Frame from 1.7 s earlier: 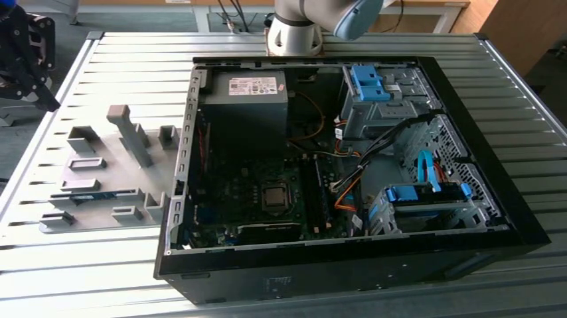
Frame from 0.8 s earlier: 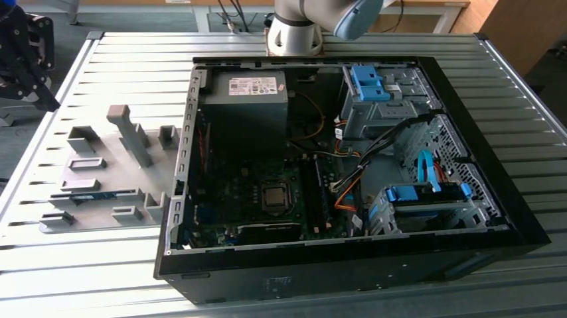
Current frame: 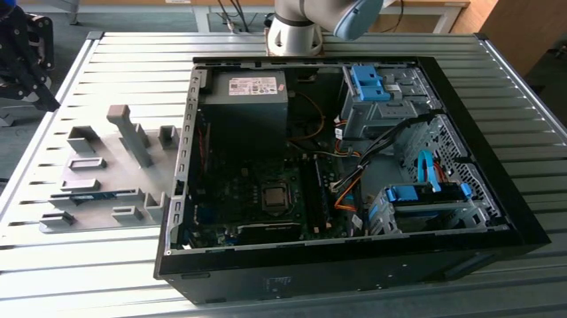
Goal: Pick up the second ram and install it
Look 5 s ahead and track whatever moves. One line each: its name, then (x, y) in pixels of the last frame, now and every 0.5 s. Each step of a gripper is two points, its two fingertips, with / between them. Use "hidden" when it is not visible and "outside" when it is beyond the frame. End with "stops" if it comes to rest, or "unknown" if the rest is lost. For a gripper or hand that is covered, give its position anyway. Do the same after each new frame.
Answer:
gripper: (55, 115)/(55, 115) (55, 115)/(55, 115) (55, 115)/(55, 115) (55, 115)/(55, 115) (55, 116)/(55, 116) (54, 118)/(54, 118) (57, 121)/(57, 121) (57, 121)/(57, 122) (57, 124)/(57, 124) (59, 124)/(56, 129) (62, 124)/(54, 139)

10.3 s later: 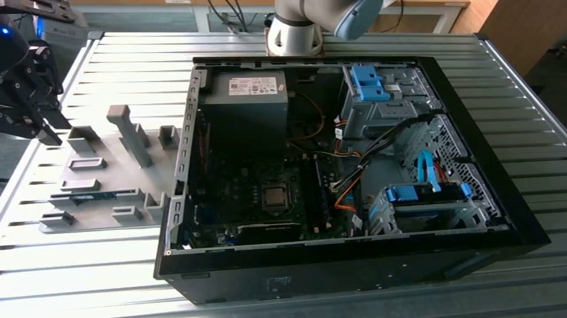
gripper: (67, 134)/(59, 149) (68, 135)/(60, 150) (68, 136)/(60, 151) (69, 136)/(61, 151) (70, 137)/(62, 152) (70, 137)/(63, 152) (71, 138)/(63, 153) (72, 139)/(65, 154) (73, 141)/(66, 156) stops

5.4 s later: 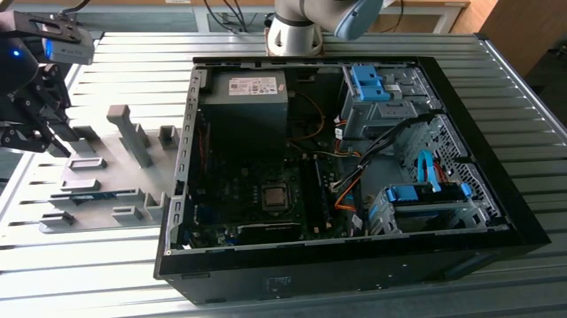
gripper: (74, 146)/(67, 161) (75, 147)/(68, 161) (75, 148)/(68, 163) (75, 150)/(68, 165) (73, 155)/(66, 169) (74, 159)/(67, 173) (76, 161)/(70, 176) stops

